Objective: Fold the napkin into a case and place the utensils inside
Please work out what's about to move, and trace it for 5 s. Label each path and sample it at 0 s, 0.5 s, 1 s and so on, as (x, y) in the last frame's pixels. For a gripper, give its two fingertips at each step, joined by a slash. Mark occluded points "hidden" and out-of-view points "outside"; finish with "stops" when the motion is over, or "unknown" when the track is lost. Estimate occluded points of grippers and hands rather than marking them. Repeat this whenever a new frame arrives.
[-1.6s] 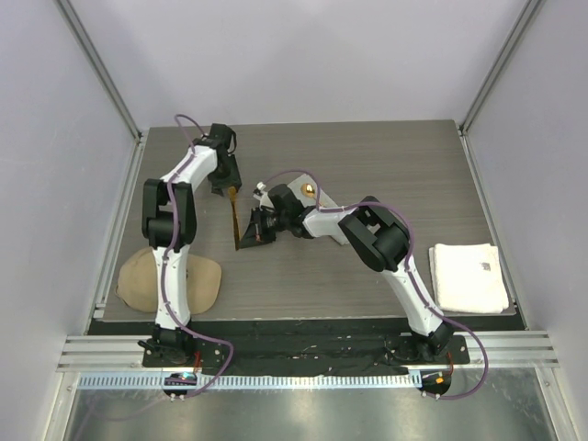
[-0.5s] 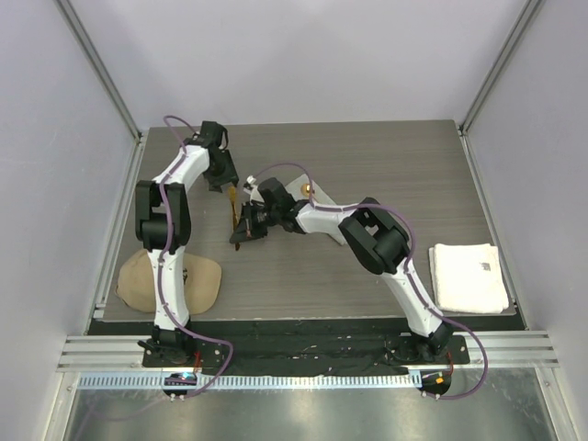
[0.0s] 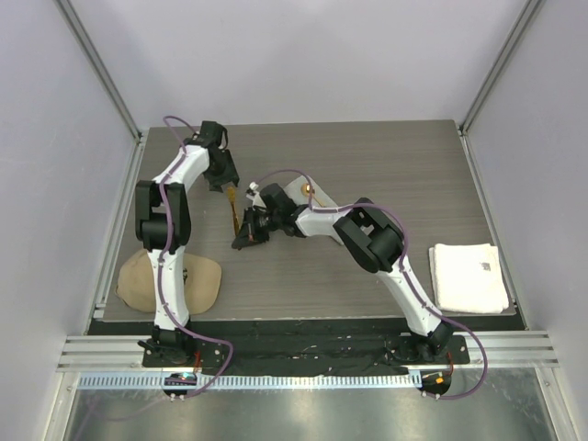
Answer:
robot's left gripper: (223, 190)/(236, 185) (225, 191)/(238, 185) (224, 191)/(238, 185) (223, 192)/(239, 185) (226, 191)/(240, 187) (227, 198)/(240, 196) (229, 198)/(236, 197) (231, 198)/(235, 197) stops
robot's right gripper: (234, 247)/(234, 247) (235, 248)/(235, 248) (236, 244)/(236, 244) (240, 245)/(240, 245) (239, 245)/(239, 245) (239, 245)/(239, 245) (239, 244)/(239, 244) (242, 242)/(245, 242) (243, 218)/(253, 220) (231, 213)/(238, 214) (228, 212)/(231, 213)

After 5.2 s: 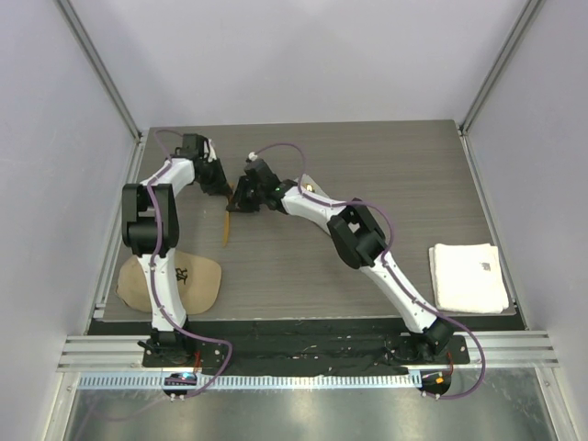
gold knife: (227, 215) (227, 214) (235, 215) (243, 216) (251, 218) (254, 220) (252, 221) (251, 225) (250, 229) (250, 231) (248, 234)
robot's left gripper: (229, 194)/(232, 193) (228, 193)/(232, 192) (228, 196)/(239, 191) (235, 202)/(245, 197) (245, 208)/(252, 202) (244, 212)/(251, 204) (217, 217)/(224, 208) (225, 215)/(232, 207) (219, 214)/(226, 206) (211, 214)/(218, 205) (217, 215)/(226, 204)
robot's right gripper: (229, 211)/(229, 212) (230, 211)/(230, 211) (234, 209)/(234, 209) (242, 211)/(242, 211) (252, 213)/(252, 213) (255, 215)/(255, 215) (250, 217)/(253, 217) (249, 216)/(249, 216) (249, 225)/(249, 225) (248, 228)/(250, 227) (245, 229)/(246, 229)

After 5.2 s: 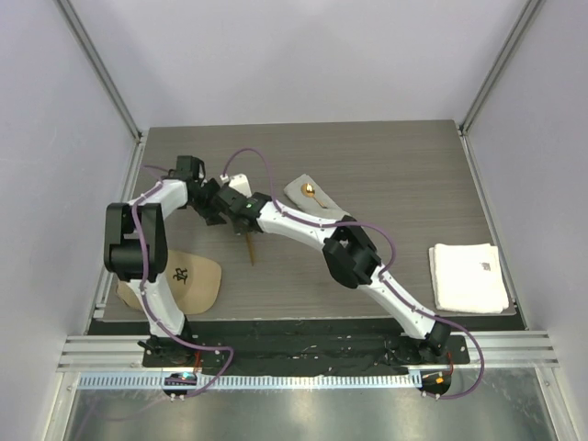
gold knife: (247, 235) (248, 237) (250, 243) (252, 246) (254, 246) (256, 246) (277, 248) (294, 211) (303, 198) (308, 206) (308, 223)
robot's left gripper: (227, 221)/(237, 210) (238, 218)/(247, 209) (243, 224)/(253, 214) (244, 225)/(250, 220) (246, 223)/(248, 222) (248, 222)/(250, 221) (221, 204)/(239, 191) (261, 219)/(277, 216) (297, 229)/(308, 224) (317, 233)/(317, 233) (302, 267)/(302, 267)
robot's right gripper: (247, 229)/(247, 229) (247, 229)/(247, 229) (249, 238)/(249, 238) (251, 239)/(251, 239) (251, 239)/(253, 239) (255, 240)/(255, 240) (275, 246)/(275, 246) (295, 201)/(295, 201) (302, 189)/(302, 189) (306, 194)/(306, 195) (306, 212)/(308, 213)

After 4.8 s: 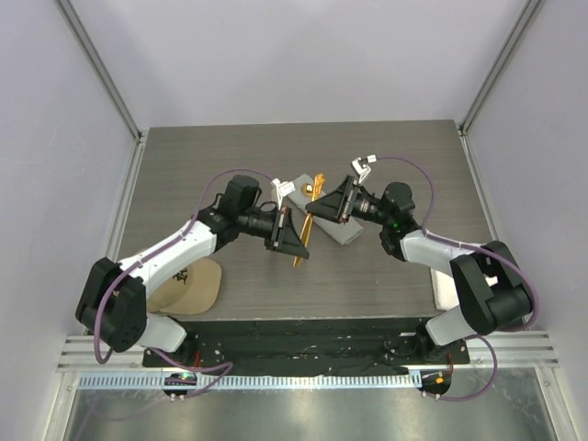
gold knife: (310, 220) (306, 228) (317, 194) (328, 162) (325, 159) (322, 158) (319, 160) (314, 162) (309, 165) (297, 171) (296, 206)
robot's left gripper: (308, 255)/(309, 255) (290, 256)/(295, 257) (257, 204)/(265, 202) (265, 180)/(268, 180) (272, 173)/(274, 171) (280, 177)/(281, 176) (279, 174)/(281, 174) (279, 172)/(280, 172) (274, 170)/(274, 170) (258, 164)/(258, 164) (266, 186)/(266, 186)
robot's right gripper: (306, 207)/(308, 210) (308, 210)/(308, 210) (340, 163)/(340, 163) (343, 152)/(343, 152) (341, 146)/(341, 146) (339, 146)/(339, 146) (333, 151)/(333, 151) (332, 152)/(332, 152) (326, 158)/(325, 158) (320, 170)/(322, 176) (329, 194)/(338, 190)

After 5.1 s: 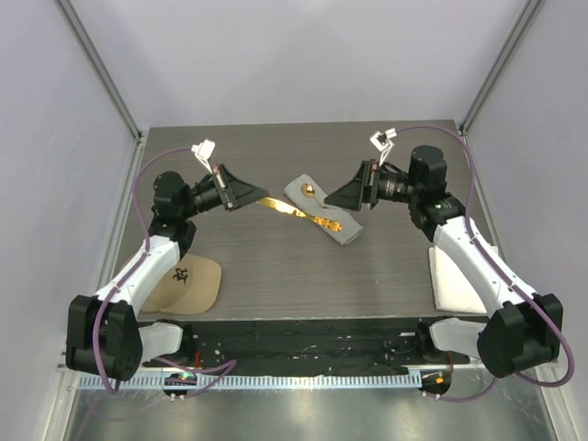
gold knife: (297, 212) (299, 219) (299, 215) (300, 212) (297, 209) (296, 209) (295, 190) (293, 176) (292, 177) (292, 181) (294, 185)
robot's left gripper: (267, 192)/(267, 192) (270, 194)/(270, 194) (268, 188)/(266, 183) (262, 183)/(261, 180) (262, 180)/(261, 178) (263, 174)/(263, 174) (265, 148)/(265, 148) (270, 145)/(270, 145) (268, 147)/(268, 147) (270, 151)/(270, 151) (272, 155)/(272, 155)
robot's right gripper: (325, 200)/(335, 195) (306, 228)/(307, 226) (301, 225)/(301, 225) (302, 222)/(302, 222) (300, 222)/(300, 222) (300, 222)/(300, 222) (349, 205)/(364, 214) (362, 241)/(368, 245) (360, 254)/(363, 256) (357, 249)/(359, 251) (355, 244)/(357, 245)

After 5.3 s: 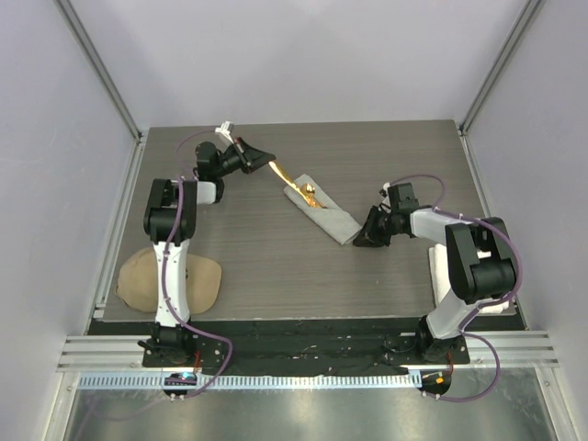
gold knife: (296, 186) (303, 193) (310, 199) (316, 206) (320, 209) (321, 210) (321, 212) stops
robot's left gripper: (275, 157)/(275, 157) (285, 163)/(285, 163) (290, 170)/(290, 170) (298, 178)/(298, 178) (299, 184)/(299, 184) (298, 190)/(300, 187) (295, 189)/(299, 185) (300, 190)/(306, 188) (296, 189)/(305, 188) (293, 187)/(304, 188) (284, 165)/(297, 166)
robot's right gripper: (355, 243)/(356, 244) (354, 242)/(356, 243) (354, 242)/(356, 243) (354, 242)/(355, 243) (353, 242)/(355, 243) (354, 242)/(357, 244) (355, 242)/(358, 243) (355, 244)/(358, 246) (355, 246)/(359, 248) (356, 246)/(359, 247) (362, 244)/(372, 249)

